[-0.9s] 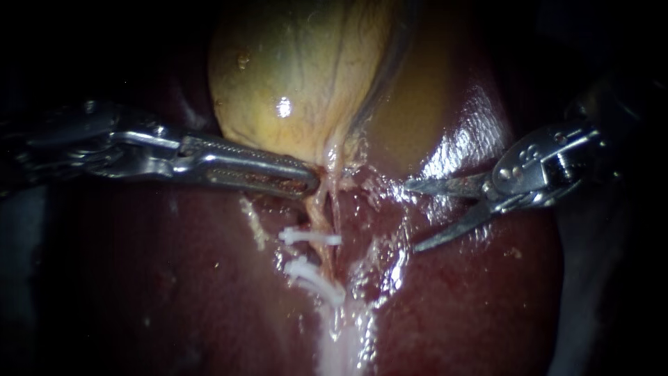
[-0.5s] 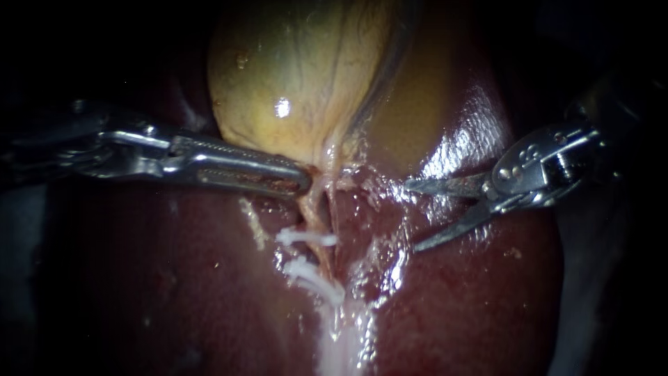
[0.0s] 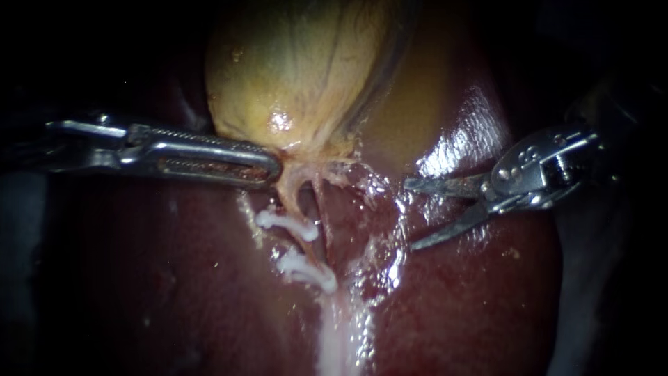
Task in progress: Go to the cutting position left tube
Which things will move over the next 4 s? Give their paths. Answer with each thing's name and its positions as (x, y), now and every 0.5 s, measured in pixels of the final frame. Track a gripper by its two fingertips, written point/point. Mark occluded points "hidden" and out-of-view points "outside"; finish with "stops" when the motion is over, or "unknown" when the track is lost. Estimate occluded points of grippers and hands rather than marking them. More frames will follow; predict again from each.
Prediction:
right gripper: (403, 184)/(409, 248) (392, 188)/(398, 252) (347, 210)/(347, 273) (313, 224)/(309, 286) (303, 227)/(293, 286) (298, 230)/(285, 286) (292, 233)/(274, 288) (290, 236)/(265, 286) (287, 238)/(257, 284)

